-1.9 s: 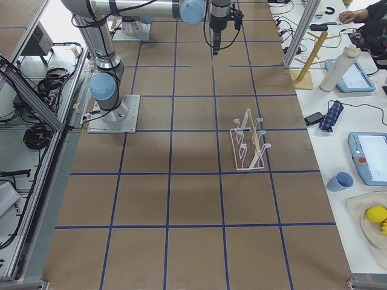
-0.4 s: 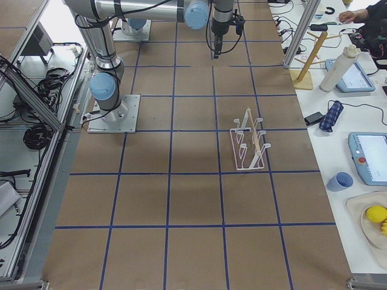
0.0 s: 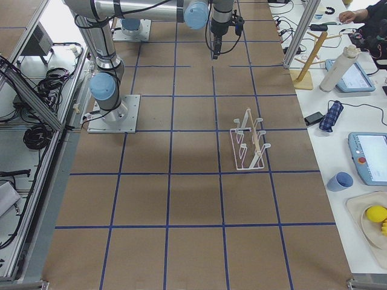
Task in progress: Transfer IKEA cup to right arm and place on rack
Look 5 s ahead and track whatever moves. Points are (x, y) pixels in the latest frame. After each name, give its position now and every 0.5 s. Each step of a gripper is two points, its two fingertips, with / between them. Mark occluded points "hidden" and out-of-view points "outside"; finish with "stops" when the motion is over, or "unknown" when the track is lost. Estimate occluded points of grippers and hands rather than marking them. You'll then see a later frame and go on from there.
robot gripper: (215, 59)/(215, 55) (214, 59)/(214, 55) (212, 53)/(212, 49) (209, 44)/(208, 39) (206, 33)/(205, 29) (204, 30)/(202, 26) (202, 27)/(200, 23) stops

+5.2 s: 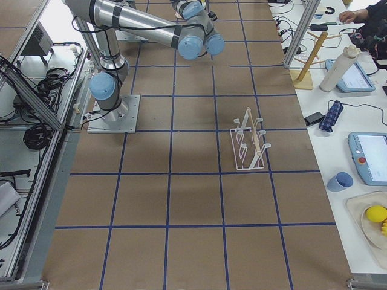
white cup: hidden hidden hidden hidden (225, 80) (232, 97) (238, 113) (236, 118) (236, 123) stops
robot gripper: (201, 27)/(200, 23) (204, 28)/(204, 23) (209, 34)/(208, 29) (218, 57)/(217, 51) (227, 80)/(226, 73) (236, 98)/(235, 91) (243, 113)/(241, 106) (241, 117)/(240, 110) (240, 118)/(240, 110) (232, 104)/(232, 97) (219, 80)/(219, 74)

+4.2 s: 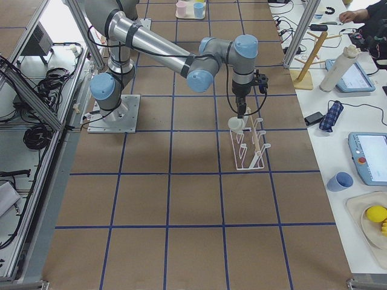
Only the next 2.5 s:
robot gripper: (240, 118)/(240, 111) (227, 94)/(227, 87) (213, 69)/(213, 64) (208, 58)/(208, 54) (207, 53)/(207, 49) (207, 50)/(207, 46)

